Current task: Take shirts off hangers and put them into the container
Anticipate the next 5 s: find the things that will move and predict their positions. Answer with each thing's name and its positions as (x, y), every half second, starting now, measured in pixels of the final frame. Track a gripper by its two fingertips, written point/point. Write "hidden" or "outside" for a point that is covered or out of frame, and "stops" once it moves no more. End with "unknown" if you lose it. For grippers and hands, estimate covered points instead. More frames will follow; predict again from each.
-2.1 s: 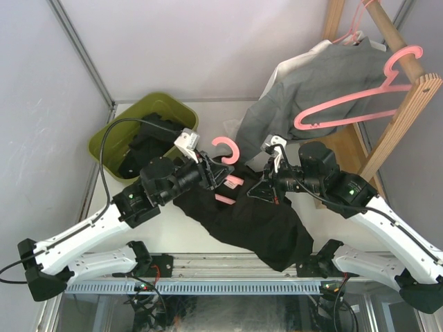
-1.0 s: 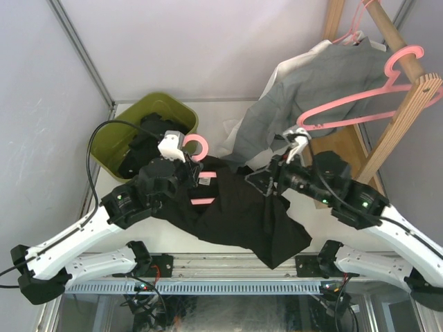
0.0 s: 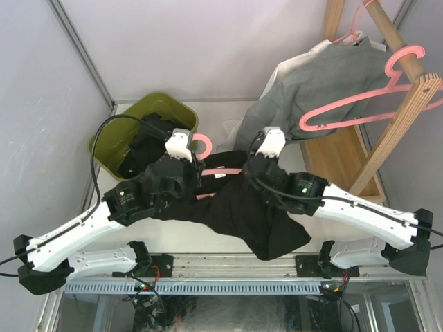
black shirt: (226, 202) (223, 201) (222, 203) (226, 205) (225, 207) (225, 208) (225, 210) (224, 210) (225, 210) stops
pink plastic hanger: (199, 180) (193, 183) (192, 181) (195, 183) (198, 186) (200, 188) (202, 190) (202, 191) (204, 192) stops
robot's left gripper: (200, 162)/(203, 163) (192, 165)/(195, 165) (191, 162)/(193, 163) (195, 165)/(197, 165) (201, 170)/(204, 171) (204, 175)/(206, 176) (204, 175)/(205, 176) (205, 178)/(205, 179) (209, 181)/(210, 181) (211, 188)/(211, 188) (205, 184)/(205, 184)
robot's right gripper: (251, 160)/(252, 160) (253, 169)/(255, 169) (252, 174)/(253, 173) (259, 175)/(260, 174) (264, 175)/(265, 175) (264, 174)/(265, 174) (276, 168)/(279, 169) (268, 167)/(279, 168) (257, 169)/(271, 169) (266, 160)/(267, 160) (262, 168)/(264, 168)

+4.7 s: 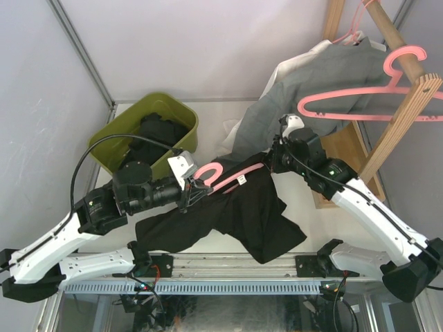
black shirt: (228, 211) (223, 216) (222, 216) (224, 218) (227, 220) (229, 221) (230, 220) (230, 216) (227, 214) (234, 215) (238, 215)
pink plastic hanger: (210, 194) (200, 193) (194, 194) (204, 202) (215, 210) (223, 216) (227, 210) (240, 198) (257, 188) (267, 173) (268, 168)
robot's left gripper: (212, 188)/(213, 189) (200, 183)/(200, 183) (193, 183)/(193, 184) (192, 183)/(192, 183) (218, 201)/(218, 202) (228, 210)/(228, 211) (225, 202)/(226, 206) (207, 183)/(215, 193) (183, 176)/(183, 176) (200, 192)/(216, 199) (210, 209)/(230, 216)
robot's right gripper: (266, 158)/(267, 158) (259, 173)/(264, 172) (270, 182)/(280, 174) (269, 185)/(279, 171) (267, 192)/(273, 168) (246, 217)/(246, 201) (245, 215)/(245, 213) (253, 205)/(253, 204) (273, 196)/(273, 195) (285, 182)/(286, 181) (281, 180)/(282, 179)

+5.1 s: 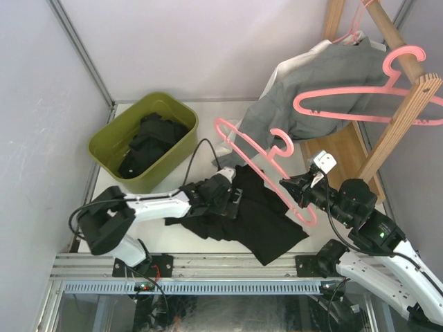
black shirt: (239, 214) (244, 210) (201, 179) (165, 151) (159, 153) (160, 156) (158, 156) (156, 156) (156, 156) (156, 155) (150, 147)
pink plastic hanger: (268, 167) (281, 159) (284, 157) (279, 157) (275, 160) (274, 164) stops
robot's left gripper: (216, 205)/(237, 212) (224, 207)/(224, 207) (186, 160)/(186, 160) (123, 109)/(123, 109) (126, 129)/(126, 129) (125, 149)/(141, 144) (117, 131)/(144, 123) (162, 188)/(185, 184) (158, 188)/(181, 182) (162, 174)/(178, 170) (169, 152)/(169, 152)
robot's right gripper: (281, 179)/(282, 178) (294, 176)/(295, 175) (296, 174)/(298, 174) (291, 173)/(292, 173) (287, 177)/(288, 176) stops

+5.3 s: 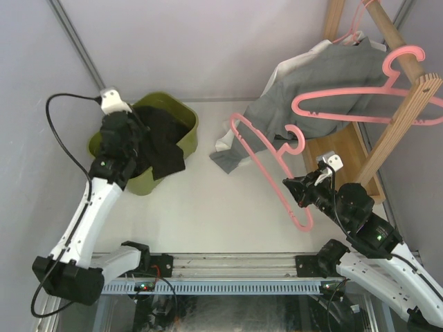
robot's left gripper: (137, 115)/(137, 115) (144, 131)/(151, 128) (132, 128)/(153, 119) (160, 180)/(181, 173) (161, 172)/(180, 164) (162, 157)/(183, 147) (161, 161)/(169, 159) (163, 125)/(163, 125) (144, 115)/(167, 110) (152, 138)/(171, 136) (159, 123)/(159, 123)

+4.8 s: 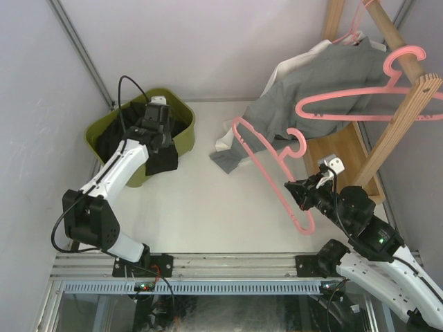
black shirt: (142, 138) (141, 138) (141, 137) (142, 137) (143, 136) (156, 142) stops
pink plastic hanger: (274, 168) (273, 169) (273, 169) (272, 169) (268, 170) (268, 171) (263, 169) (252, 161) (246, 154) stops
green plastic container: (141, 136) (141, 136) (142, 136) (142, 136) (142, 136) (154, 140) stops
robot's left gripper: (163, 140)/(163, 140) (138, 72)/(138, 72) (165, 131)/(168, 130) (159, 109)/(178, 105) (144, 129)/(156, 124) (175, 156)/(184, 152) (156, 132)/(173, 125) (193, 161)/(213, 169) (224, 189)/(245, 210) (232, 196)/(251, 219) (230, 193)/(246, 208)
robot's right gripper: (287, 182)/(288, 182) (288, 183)/(289, 182) (286, 184)/(287, 183) (285, 183)/(286, 183) (281, 184)/(282, 183) (281, 185)/(282, 184) (279, 183)/(280, 182) (258, 171)/(259, 171) (248, 163)/(249, 163) (252, 163)/(253, 164) (245, 162)/(247, 163)

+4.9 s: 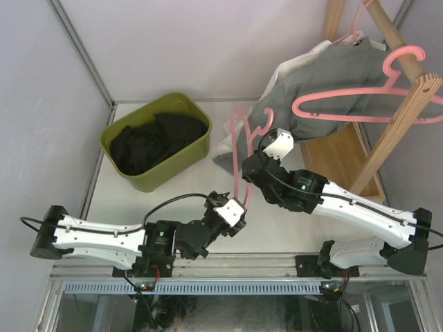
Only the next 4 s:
pink plastic hanger: (246, 154) (241, 152) (241, 144) (241, 143) (236, 143) (200, 141) (197, 146) (214, 159) (241, 158)
robot's left gripper: (230, 193)/(246, 208) (234, 193)/(245, 205) (228, 186)/(239, 194) (232, 183)/(235, 186) (225, 184)/(225, 184) (181, 171)/(181, 171) (168, 173)/(168, 173) (175, 182)/(175, 182) (199, 176)/(199, 176)
robot's right gripper: (246, 162)/(247, 163) (241, 162)/(242, 162) (242, 155)/(243, 155) (237, 153)/(238, 153) (231, 158)/(241, 160) (240, 178)/(250, 173) (256, 208)/(263, 195) (264, 204)/(272, 191) (269, 203)/(276, 190)

